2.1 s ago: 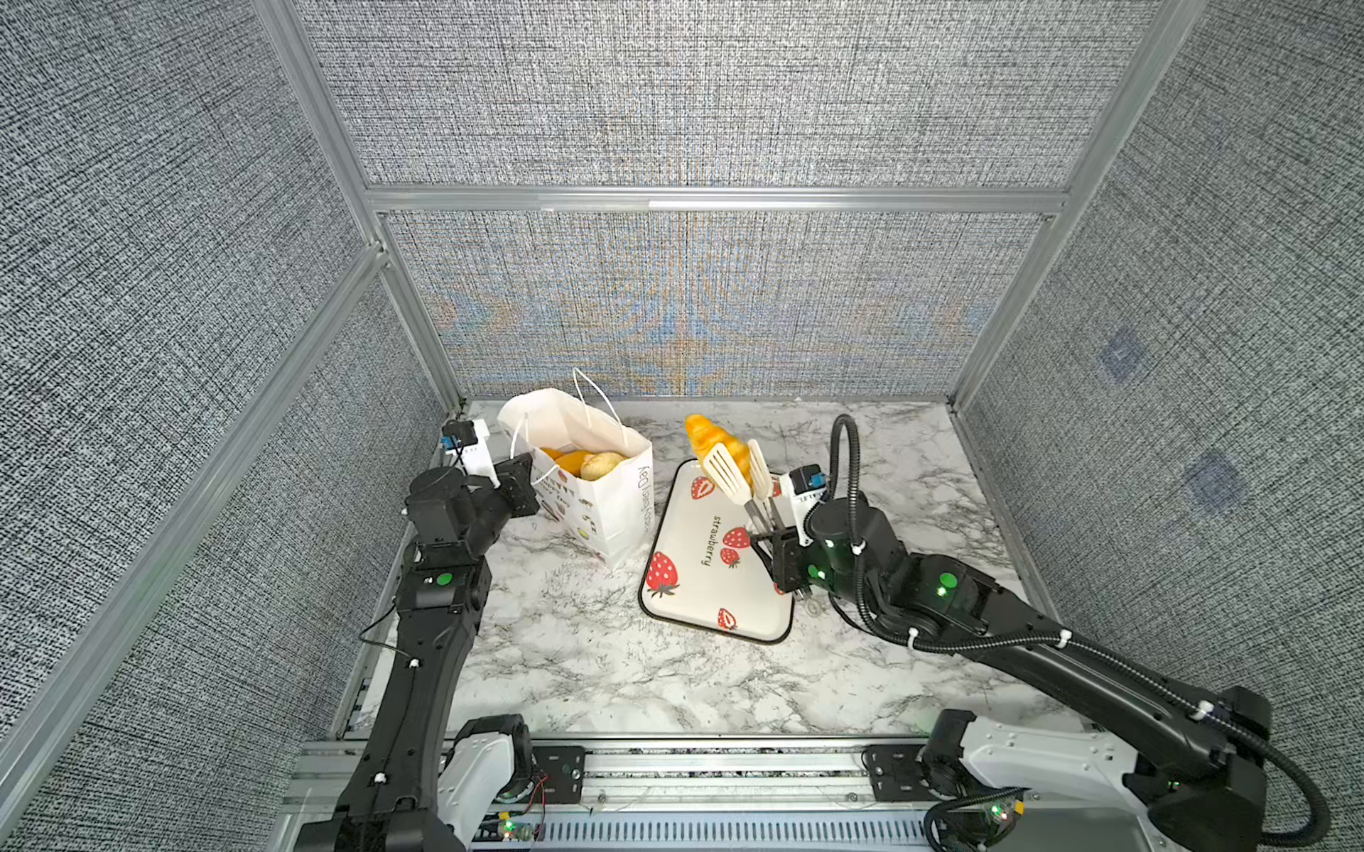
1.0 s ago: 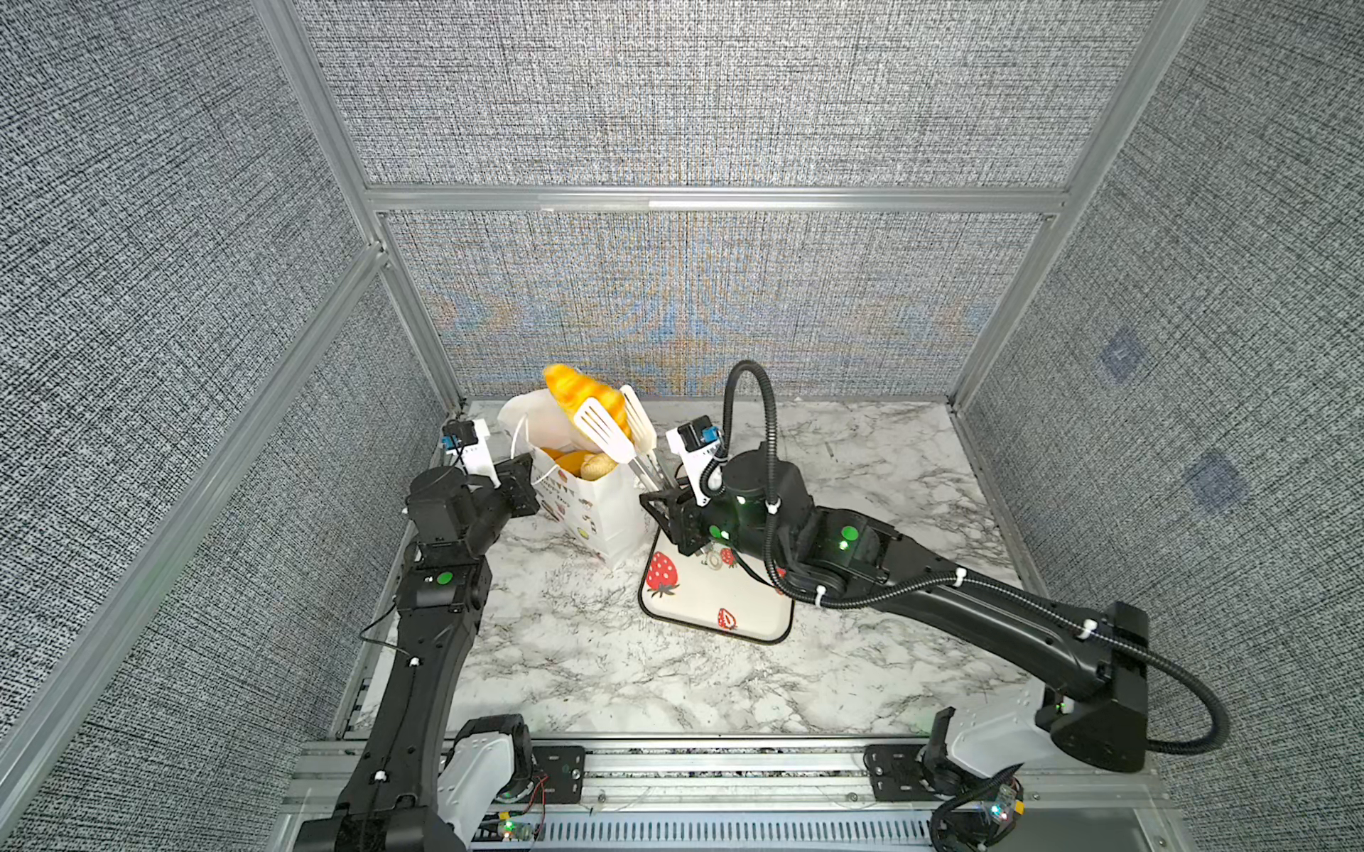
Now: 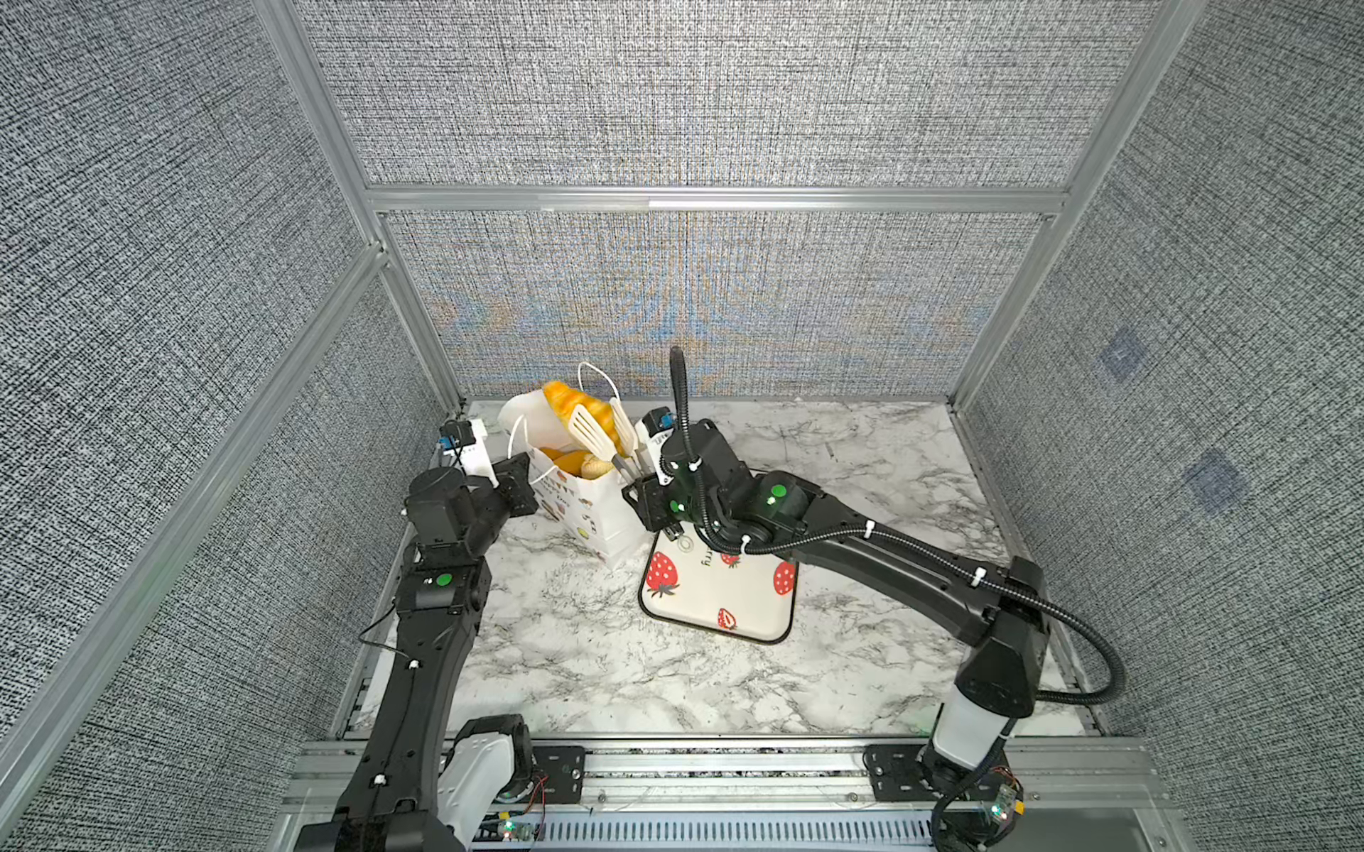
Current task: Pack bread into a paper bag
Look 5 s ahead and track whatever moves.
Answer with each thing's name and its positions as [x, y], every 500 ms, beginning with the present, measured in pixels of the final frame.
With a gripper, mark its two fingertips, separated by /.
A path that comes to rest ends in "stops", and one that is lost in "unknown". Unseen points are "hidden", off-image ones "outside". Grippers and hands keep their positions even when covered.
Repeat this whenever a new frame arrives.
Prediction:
golden croissant: [582, 413] [577, 439] [574, 460] stops
metal tongs with white tips: [624, 458] [622, 463] [629, 466] [672, 461] [716, 457] [768, 460] [844, 486] [883, 506] [894, 522] [893, 530] [887, 530]
robot's left gripper: [525, 456]/[527, 456] [525, 456]/[527, 456] [525, 457]/[527, 456] [526, 457]/[528, 456] [516, 459]/[547, 454] [512, 456]/[556, 452] [513, 469]/[565, 467] [512, 503]/[562, 497] [504, 536]/[552, 521] [493, 553]/[541, 530] [490, 562]/[535, 534]
robot's right gripper: [625, 491]/[645, 483] [624, 498]/[648, 490] [620, 500]/[649, 489] [629, 485]/[658, 474] [683, 483]/[713, 473] [755, 491]/[785, 485] [827, 516]/[859, 518] [862, 532]/[893, 540] [872, 545]/[901, 557] [873, 552]/[902, 565] [865, 554]/[892, 568]

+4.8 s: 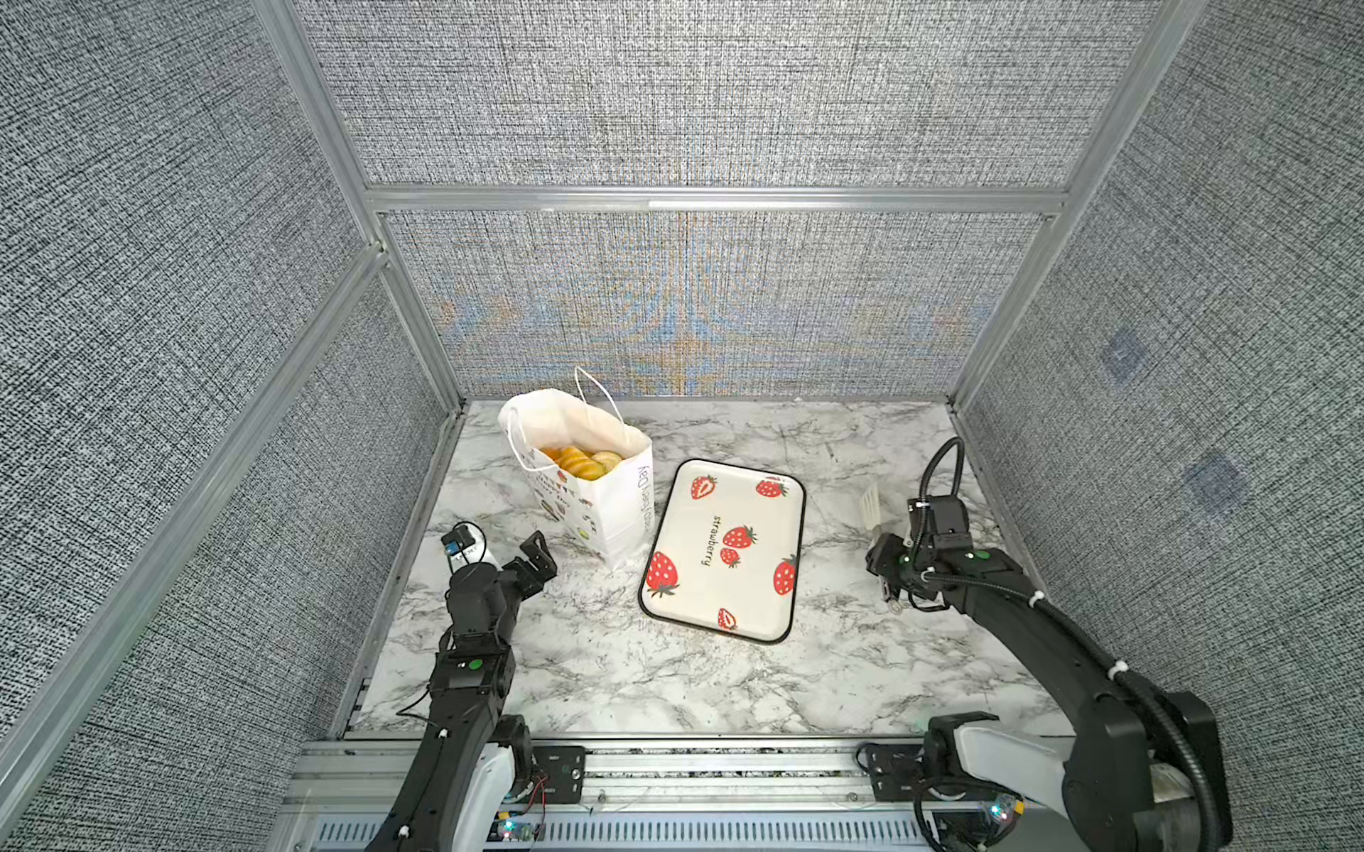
metal tongs with white tips: [891, 532] [880, 527] [874, 522] [869, 517] stops
robot's left gripper: [494, 560]/[539, 535] [485, 566]/[530, 536] [481, 564]/[526, 534] [478, 559]/[525, 530] [473, 553]/[521, 523] [470, 553]/[517, 522] [464, 552]/[512, 521] [453, 552]/[505, 522] [462, 539]/[520, 523] [480, 522]/[537, 515] [494, 525]/[550, 522]
robot's right gripper: [869, 556]/[897, 570] [857, 553]/[882, 566] [849, 551]/[874, 564] [852, 544]/[879, 553] [847, 535]/[874, 542] [843, 537]/[882, 545] [843, 532]/[895, 544] [856, 501]/[909, 515] [870, 511]/[926, 521] [874, 514]/[930, 520] [881, 529]/[938, 536]

